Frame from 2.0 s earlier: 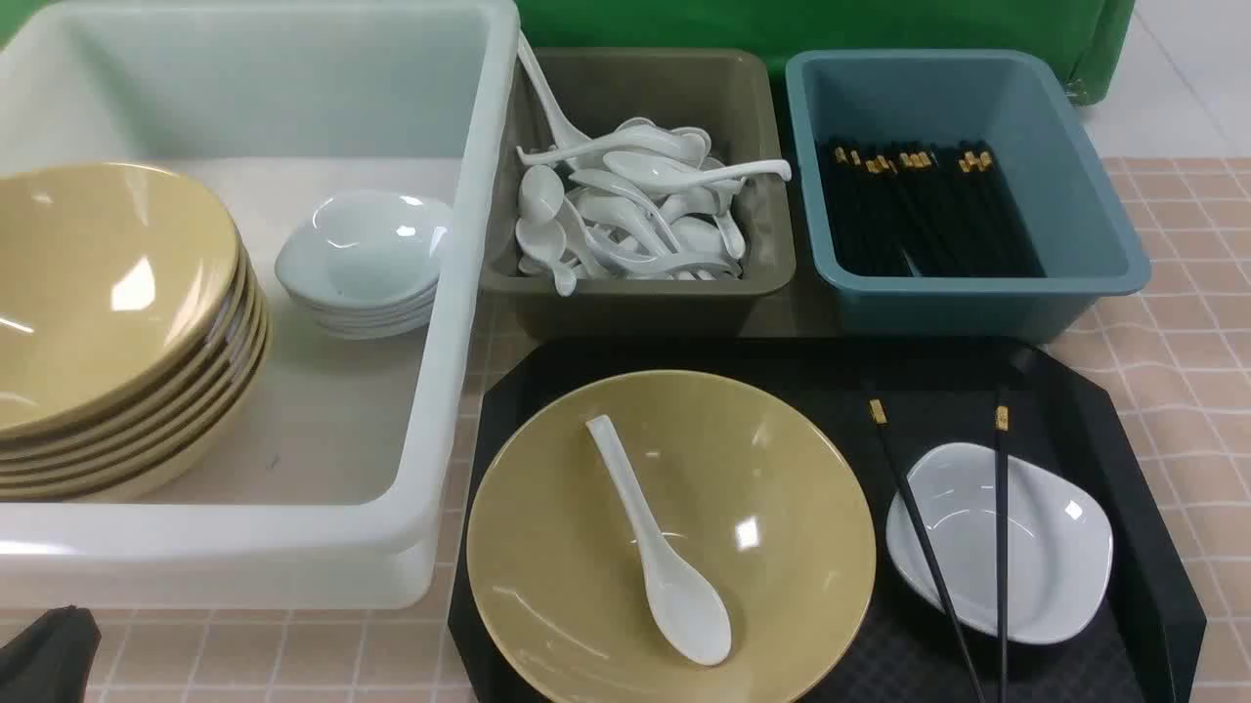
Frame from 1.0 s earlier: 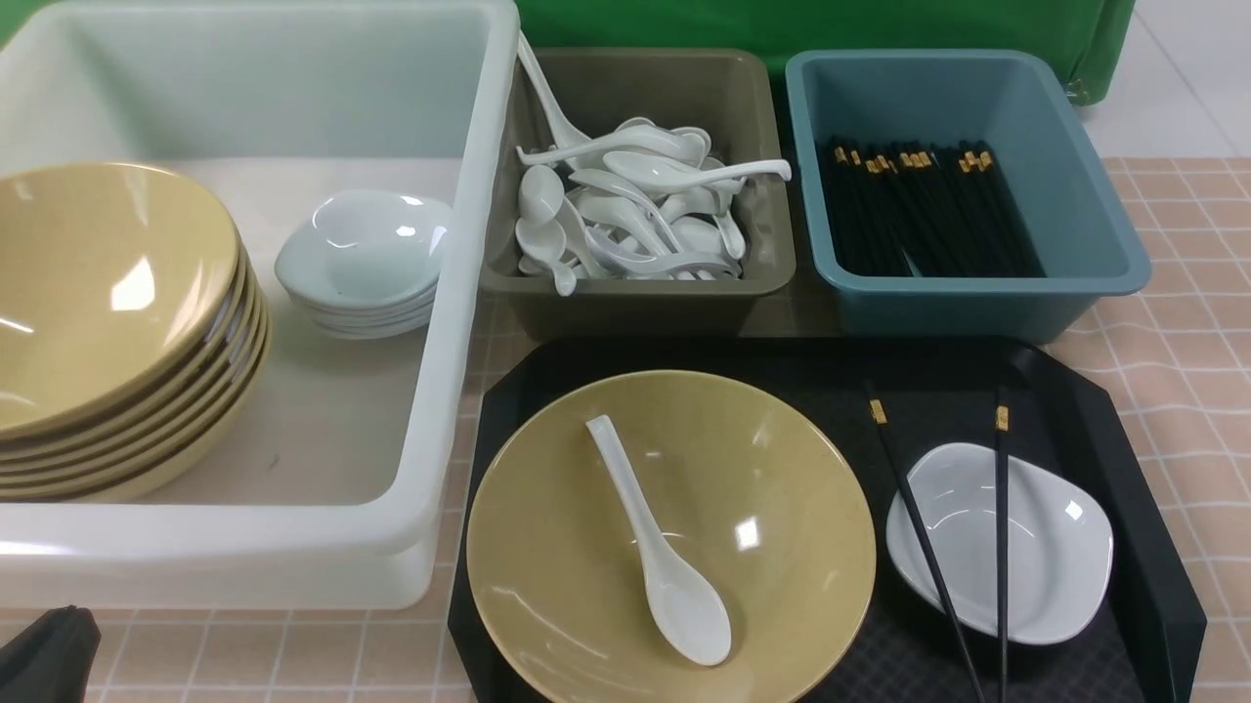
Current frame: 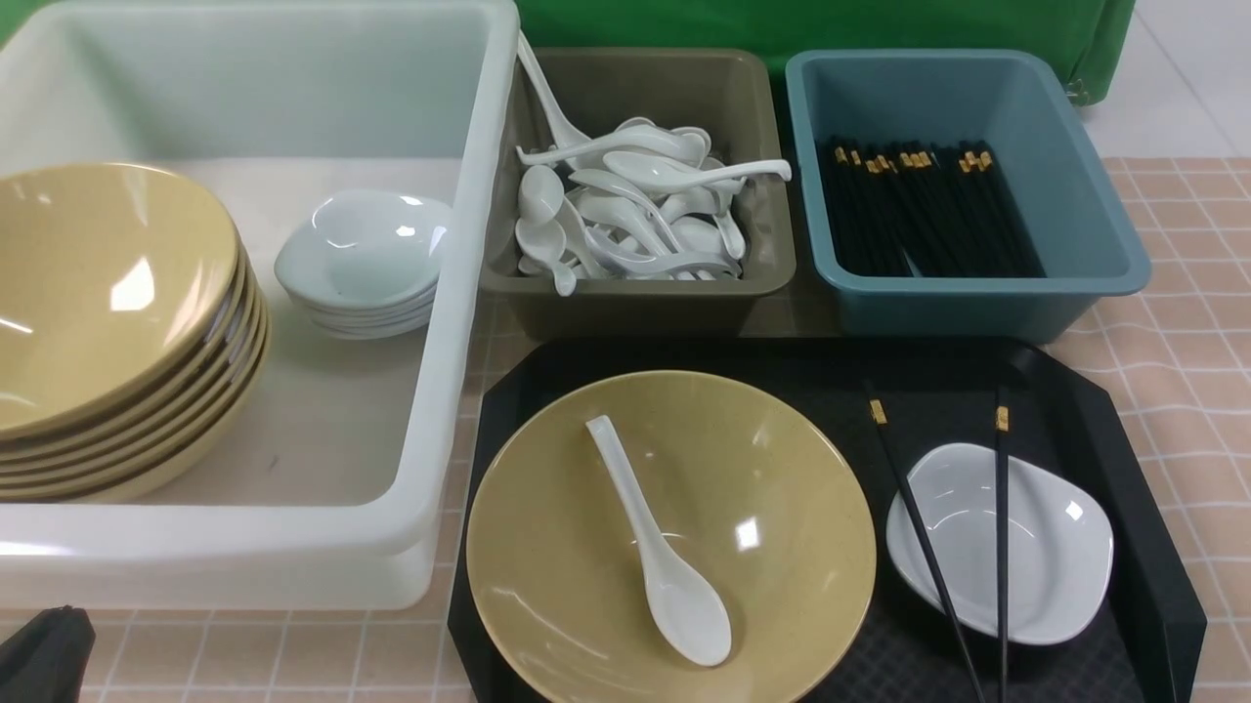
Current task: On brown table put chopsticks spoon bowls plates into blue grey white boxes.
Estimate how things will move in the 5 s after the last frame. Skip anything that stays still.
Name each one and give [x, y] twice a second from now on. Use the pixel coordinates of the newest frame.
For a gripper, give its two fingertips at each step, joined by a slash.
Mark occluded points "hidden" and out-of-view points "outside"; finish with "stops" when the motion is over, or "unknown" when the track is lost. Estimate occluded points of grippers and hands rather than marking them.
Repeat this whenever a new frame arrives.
black chopstick with gold band: [926, 547] [926, 547] [926, 547] [926, 547] [926, 547] [926, 547] [926, 547] [944, 545] [965, 371] [971, 212] [928, 152]
black chopstick with gold band: [1003, 551] [1003, 551] [1003, 551] [1003, 551] [1003, 551] [1003, 551] [1003, 551] [991, 551] [992, 381] [981, 225] [936, 158]
robot's left gripper: [69, 634]/[70, 634] [79, 594]/[79, 594] [84, 562]/[84, 562] [114, 448]/[115, 448] [342, 410]/[342, 411] [565, 449]/[565, 449] [563, 449]/[564, 450] [562, 449]/[562, 449] [562, 432]/[562, 432] [600, 147]/[600, 147] [618, 88]/[618, 88]
robot's right gripper: outside outside outside outside [1086, 516]/[1091, 513] [980, 553]/[1032, 533] [914, 546]/[1017, 522] [925, 550]/[995, 531] [964, 544]/[984, 536] [963, 148]/[985, 143] [905, 106]/[926, 105]

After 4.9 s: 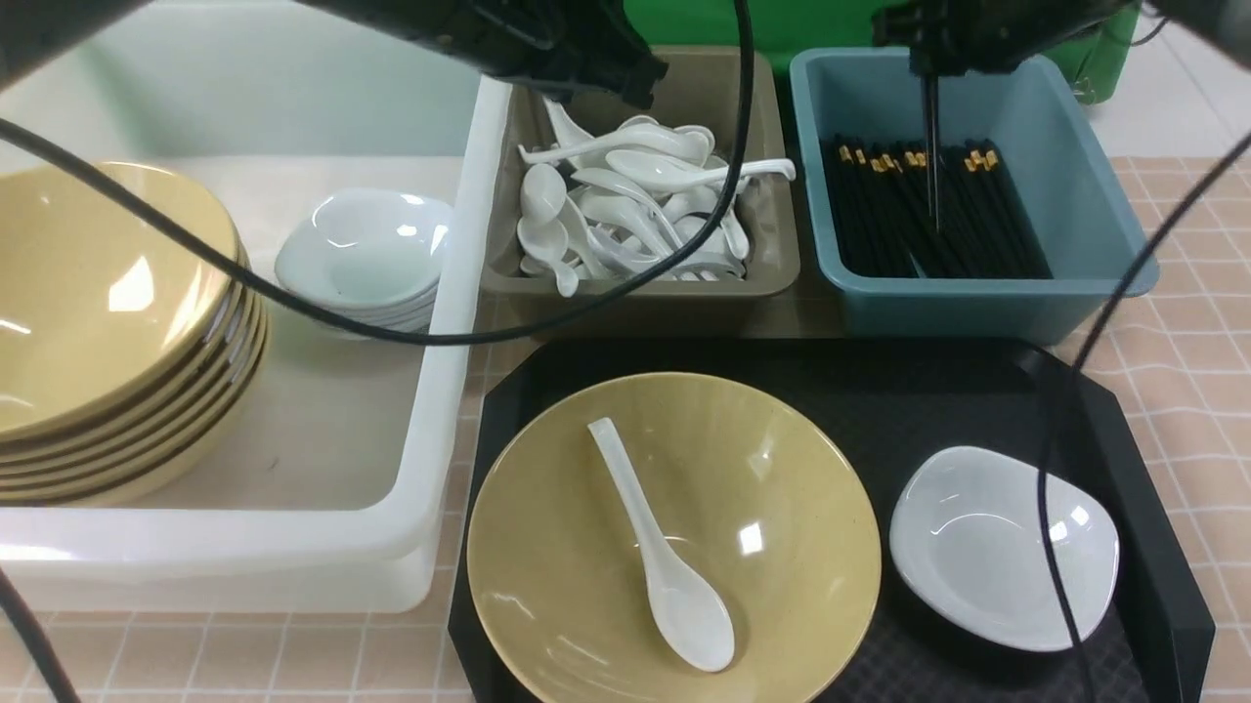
black chopstick with gold band: [928, 133] [928, 211] stops
black chopstick with gold band: [934, 141] [942, 211] stops
white soup spoon: [665, 555] [665, 555] [665, 553] [671, 520] [683, 362] [664, 140] [669, 193] stops
large tan bowl: [674, 543] [674, 543] [673, 542] [669, 540] [669, 537] [669, 537] [669, 537] [669, 537] [694, 535] [318, 322] [20, 195]
robot's left gripper: [636, 60]/[637, 60] [497, 191]/[497, 191] [342, 322]/[343, 323] [346, 286]/[347, 286] [321, 258]/[321, 258] [431, 160]/[432, 160] [574, 295]/[617, 323] [612, 367]/[662, 414] [626, 418]/[645, 437] [385, 157]/[386, 158] outside
robot's right gripper: [913, 59]/[932, 58] [892, 166]/[949, 146] [659, 467]/[705, 418] [608, 512]/[648, 470] [602, 237]/[613, 227] [634, 65]/[676, 46] [743, 74]/[806, 32] [881, 209]/[929, 168] [895, 229]/[926, 198] [748, 148]/[751, 142] [690, 151]/[692, 145]

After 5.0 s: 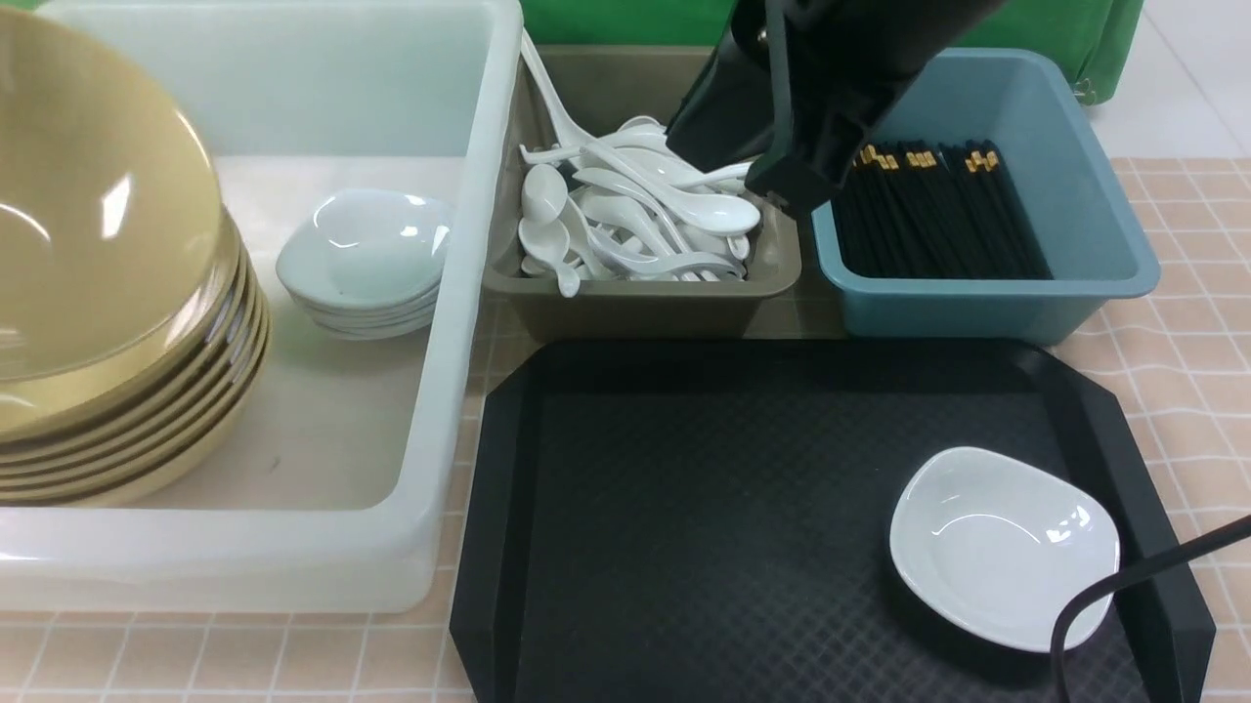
large tan bowl: [20, 195] [49, 270] [55, 285] stops
small white dish: [1005, 549] [1005, 549] [1005, 549] [1004, 549] [1003, 550] [993, 531] [861, 398] [406, 125] [360, 184] [365, 238] [364, 244]
robot's left gripper: outside outside outside [630, 284]/[666, 305] [854, 440]/[922, 487] [938, 487]/[998, 528] [862, 282]/[863, 282] outside [315, 161]/[316, 161] [291, 154]/[348, 177] outside
robot's right gripper: [690, 151]/[692, 145] [691, 153]/[693, 146] [759, 113]/[762, 107] [1064, 257]/[1070, 252] [1246, 395]/outside [1235, 370]/[1243, 364] [1163, 297]/[1171, 291] [718, 174]/[723, 166] [535, 167]/[540, 157] [567, 203]/[573, 191] [729, 89]/[738, 75]

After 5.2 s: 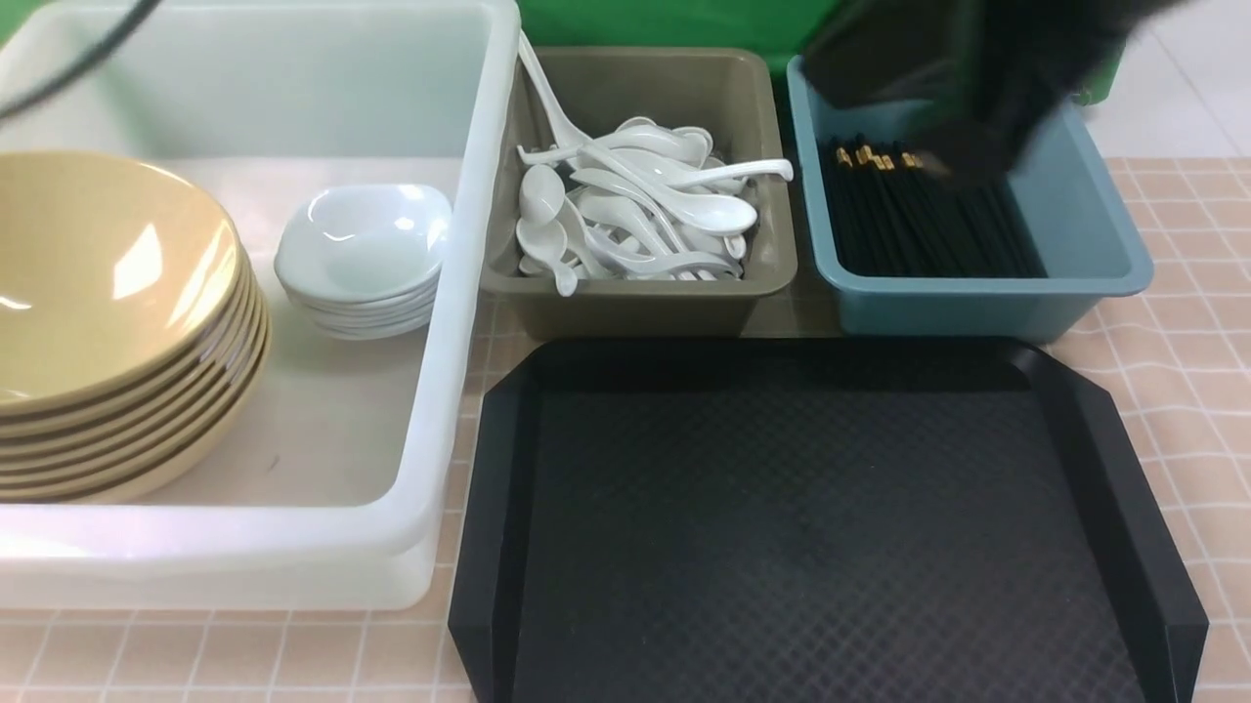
robot's left gripper: outside outside outside outside outside outside outside outside [39, 558]/[39, 558] [67, 635]/[67, 635] [67, 634]/[67, 634]
robot's right gripper: [822, 83]/[831, 67] [1134, 217]/[1147, 197] outside outside outside outside outside stops

